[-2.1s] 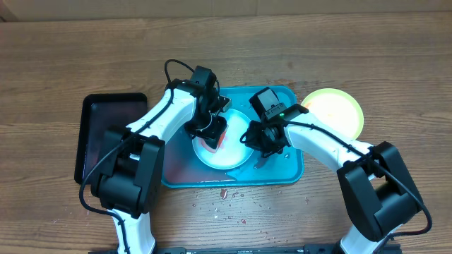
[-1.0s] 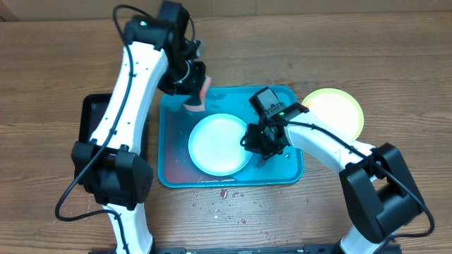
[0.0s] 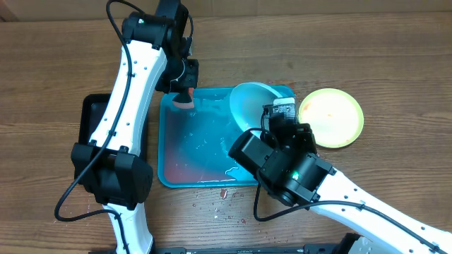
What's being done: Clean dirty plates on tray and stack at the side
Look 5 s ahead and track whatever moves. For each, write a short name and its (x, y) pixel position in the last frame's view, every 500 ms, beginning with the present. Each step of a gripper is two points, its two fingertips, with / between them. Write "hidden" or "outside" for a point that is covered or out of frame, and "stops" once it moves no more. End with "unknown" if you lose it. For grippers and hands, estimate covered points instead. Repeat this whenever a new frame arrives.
light blue plate: (258, 111) (262, 111) (302, 107) (336, 113) (336, 116) (331, 117) stops
pink and green sponge: (184, 97) (174, 95) (161, 98) (155, 99) (152, 103) (138, 113) (119, 132) (116, 146) stops
robot's left gripper: (185, 91)/(185, 91) (178, 92)/(179, 92) (160, 91)/(160, 91) (151, 92)/(151, 92) (148, 99)/(149, 99) (132, 109)/(132, 109) (110, 129)/(110, 129) (104, 147)/(120, 139) (84, 136)/(118, 119) (93, 116)/(126, 96) (94, 115)/(127, 95)
robot's right gripper: (299, 120)/(299, 120) (303, 121)/(303, 121) (333, 129)/(333, 129) (369, 134)/(369, 134) (341, 130)/(356, 144) (330, 113)/(353, 126) (293, 114)/(321, 122) (293, 114)/(321, 122) (295, 115)/(324, 123) (323, 119)/(363, 128) (334, 143)/(375, 148)

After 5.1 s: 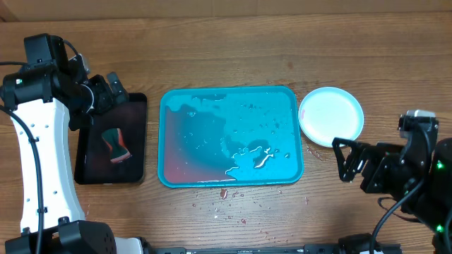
robot's left gripper: (94, 115)/(127, 95) (95, 115)/(127, 95) (95, 115)/(128, 95) (95, 115)/(128, 95) (95, 115)/(128, 95) (102, 113)/(135, 95) (90, 106)/(134, 96) (114, 132)/(156, 135) (125, 147)/(163, 150) stops
robot's right gripper: (335, 139)/(376, 144) (325, 121)/(367, 112) (317, 142)/(357, 132) (312, 148)/(348, 140) stops

